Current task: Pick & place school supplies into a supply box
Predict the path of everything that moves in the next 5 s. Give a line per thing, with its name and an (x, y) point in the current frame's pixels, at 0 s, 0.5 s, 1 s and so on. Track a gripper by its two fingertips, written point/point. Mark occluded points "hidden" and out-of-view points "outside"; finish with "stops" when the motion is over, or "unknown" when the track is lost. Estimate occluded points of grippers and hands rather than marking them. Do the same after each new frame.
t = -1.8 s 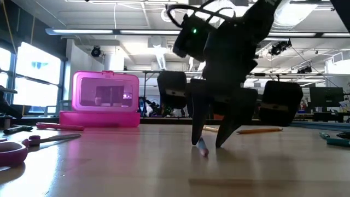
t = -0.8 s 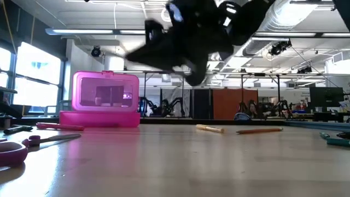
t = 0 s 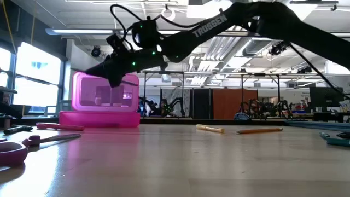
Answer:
light blue pencil: (107, 77) (100, 103) hidden hidden hidden hidden hidden hidden hidden hidden hidden
pink marker: (60, 126) (60, 126) (60, 126) (60, 126) (59, 126) (57, 126) (89, 101) (114, 101) hidden hidden hidden
robot's left gripper: outside outside (113, 3)/(114, 1) (112, 5)/(113, 3) (112, 5)/(113, 3) (112, 5)/(113, 3) (112, 4)/(112, 2) (112, 3)/(113, 1) (101, 6)/(101, 3) (32, 52)/(30, 50) (16, 105)/(13, 105)
robot's right gripper: (86, 73)/(86, 73) (86, 96)/(87, 95) (75, 87)/(77, 85) (56, 85)/(60, 85) (69, 119)/(74, 118) (81, 137)/(84, 136) (99, 81)/(99, 81) (122, 95)/(122, 95) (121, 108)/(123, 106) (107, 94)/(109, 93) (104, 70)/(106, 69)

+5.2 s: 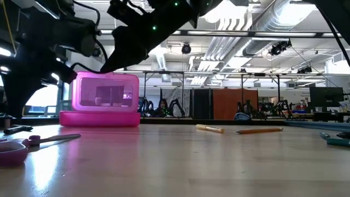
green marker: (22, 128) (27, 128) (47, 127) (63, 126) (69, 126) stops
dark teal pen: (325, 136) (325, 136) (325, 136) (325, 136) (325, 136) (325, 136) (325, 136) (325, 136) (325, 136) (325, 136) (304, 134)
black pen: (345, 136) (345, 136) (345, 136) (345, 136) (345, 136) (345, 136) (345, 136) (345, 136) (345, 136) (344, 136) (319, 96)
robot's left gripper: (14, 111)/(11, 111) (13, 120)/(10, 120) (30, 128)/(27, 128) (76, 115)/(75, 115) (85, 120)/(82, 121) (93, 118)/(87, 121) (131, 85)/(128, 84) (123, 79)/(120, 79) (124, 79)/(122, 79) (123, 79)/(122, 79) (131, 76)/(130, 75)
robot's right gripper: (101, 70)/(104, 69) (99, 69)/(102, 68) (149, 69)/(149, 67) (179, 37)/(179, 36) (188, 45)/(188, 43) (201, 50)/(200, 47) (241, 78)/(241, 75) (343, 107)/(333, 106) outside/(348, 124) outside/(345, 144) (330, 120)/(328, 120)

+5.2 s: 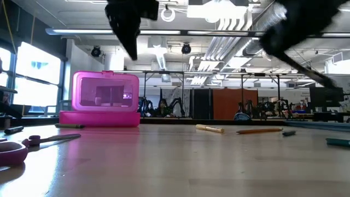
dark teal pen: (289, 134) (262, 132) (266, 132) (269, 132) (271, 132) (271, 132) (271, 132) (271, 132) (276, 132) (288, 133) (293, 134)
black pen: (302, 69) (153, 48) hidden hidden hidden hidden hidden hidden hidden hidden hidden
robot's left gripper: (135, 58)/(135, 58) outside outside outside outside outside outside outside outside outside outside
robot's right gripper: (270, 51)/(269, 51) (140, 28)/(140, 28) (92, 81)/(92, 81) (104, 107)/(106, 105) (116, 82)/(117, 77) (194, 50)/(193, 47) (237, 85)/(233, 82) (250, 124)/(246, 121) (256, 131)/(252, 129) (256, 143)/(251, 142) (244, 138)/(243, 138)

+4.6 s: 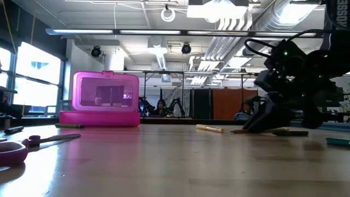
dark teal pen: (290, 133) (294, 134) (287, 133) (281, 132) (273, 131) (267, 131) (263, 130) stops
orange pencil: (259, 131) (259, 129) (184, 74) (103, 97) (102, 107) hidden hidden hidden hidden hidden hidden
robot's right gripper: (255, 146)/(252, 145) (241, 128)/(241, 128) (165, 74)/(165, 74) (89, 94)/(89, 94) (90, 103)/(91, 102) (97, 94)/(99, 92) (165, 72)/(168, 69) (213, 84)/(214, 83) (209, 96)/(210, 96) (208, 108)/(213, 108) (196, 124)/(201, 122)

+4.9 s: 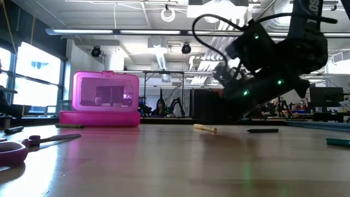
dark teal pen: (262, 130) (262, 130) (262, 130) (262, 130) (262, 130) (262, 131) (267, 131) (270, 131) (268, 131) (266, 131) (265, 131)
yellow marker: (205, 128) (204, 128) hidden hidden (198, 127) (196, 127) (169, 118) (114, 95) hidden hidden hidden
robot's right gripper: (200, 122)/(205, 121) (199, 141)/(206, 141) (202, 140)/(205, 140) (192, 125)/(198, 126) (193, 125)/(202, 125) (203, 139)/(209, 139) (177, 107)/(177, 107) (115, 83)/(115, 83) (107, 108)/(109, 107) (85, 74)/(87, 73) (44, 58)/(33, 55)

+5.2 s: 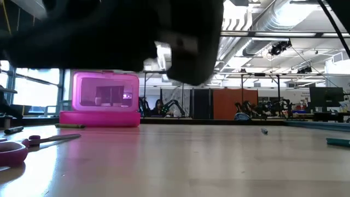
purple-handled scissors: (28, 147) hidden hidden hidden hidden hidden (65, 142) (86, 106) (67, 107) (49, 122) (49, 122)
robot's left gripper: outside outside outside outside outside outside outside outside outside outside (94, 1)/outside
robot's right gripper: (17, 59)/(3, 52) (17, 83)/(12, 79) outside (11, 170)/(5, 160) (65, 193)/(59, 189) (116, 178)/(113, 176) (125, 173)/(120, 170) (124, 103)/(124, 103) (107, 76)/(107, 76) (96, 73)/(96, 73) (106, 65)/(106, 65)

